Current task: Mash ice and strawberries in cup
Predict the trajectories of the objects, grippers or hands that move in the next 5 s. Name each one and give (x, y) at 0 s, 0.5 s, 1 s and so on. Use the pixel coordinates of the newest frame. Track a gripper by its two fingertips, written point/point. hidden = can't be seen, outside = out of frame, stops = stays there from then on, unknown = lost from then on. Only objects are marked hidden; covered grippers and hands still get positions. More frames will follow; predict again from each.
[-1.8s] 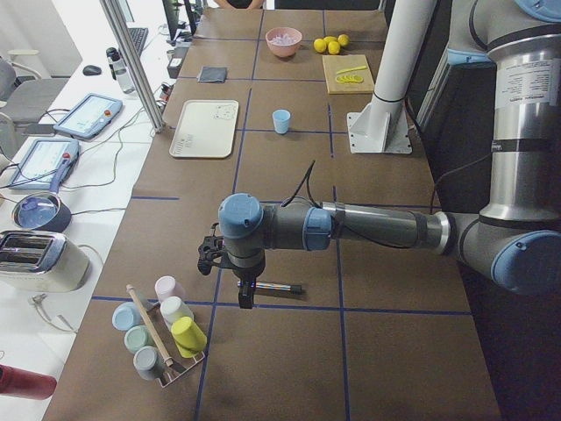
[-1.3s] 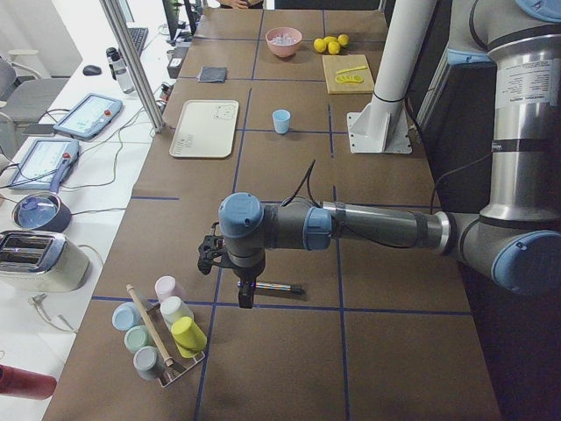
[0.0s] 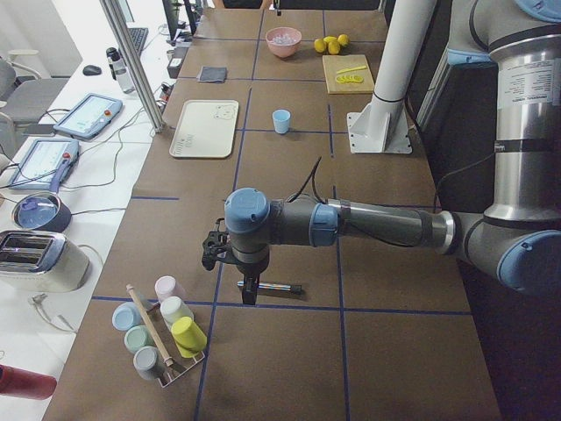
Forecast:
robot's right gripper: (279, 18)/(275, 10) (284, 22)/(280, 17) (287, 28)/(283, 24) (289, 34)/(285, 30) (290, 38)/(287, 34) stops

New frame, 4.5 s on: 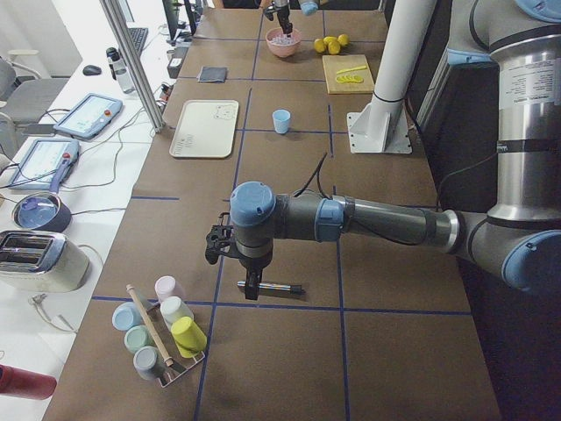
ice cube: (288, 38) (286, 30) (284, 22) (282, 15) (277, 34) (274, 58) (281, 82) (281, 94) (281, 106) (282, 110) (282, 113)
robot's right gripper: (290, 41)/(286, 37) (289, 40)/(287, 38) (287, 30)/(285, 28) (283, 17)/(282, 15) (272, 26)/(271, 24) (274, 58)/(274, 56) (282, 86)/(282, 84) (279, 101)/(279, 98) (282, 110)/(282, 107) (283, 114)/(283, 111) (283, 115)/(283, 112)

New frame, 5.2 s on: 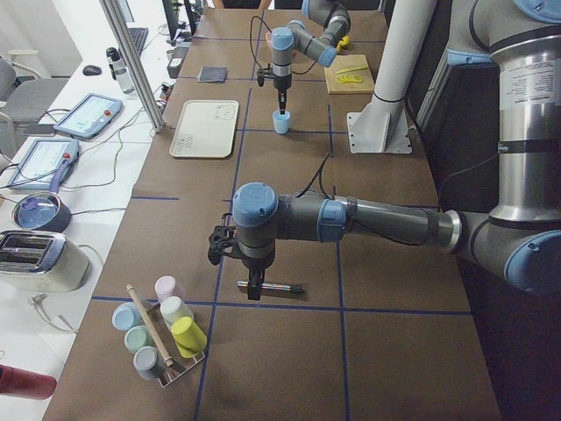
robot's right gripper: (283, 115)/(283, 111) (283, 116)/(283, 109) (283, 116)/(282, 106) (280, 113)/(280, 102) (275, 85)/(276, 75) (280, 50)/(279, 41) (286, 32)/(283, 24) (287, 32)/(283, 24) (289, 36)/(285, 28) (291, 41)/(287, 33) (294, 44)/(289, 37)

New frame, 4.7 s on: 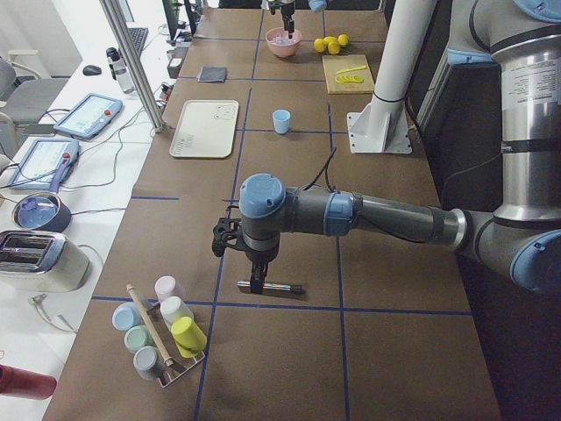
ice cube: (291, 42) (291, 42) (291, 42) (291, 42) (291, 42) (286, 40) (281, 37) (276, 35) (276, 63) (281, 89) (284, 104)
robot's right gripper: (292, 42)/(288, 35) (294, 45)/(289, 37) (294, 46)/(289, 39) (293, 46)/(289, 40) (293, 45)/(291, 43) (292, 42)/(291, 40) (289, 33)/(288, 32) (278, 37)/(277, 36) (275, 61)/(275, 59) (282, 92)/(281, 90) (285, 111)/(285, 108)

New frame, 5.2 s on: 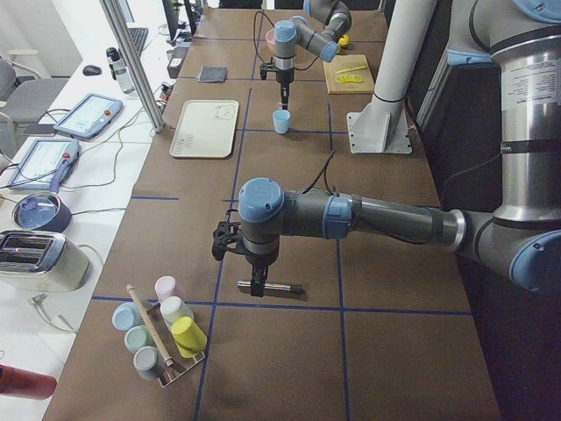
robot's right gripper: (286, 114)/(286, 111) (286, 115)/(286, 112) (286, 115)/(286, 112) (285, 115)/(285, 110) (284, 115)/(284, 106) (281, 110)/(282, 99) (278, 74)/(279, 66) (283, 43)/(283, 36) (284, 30)/(281, 23) (283, 33)/(280, 25) (284, 38)/(281, 30)

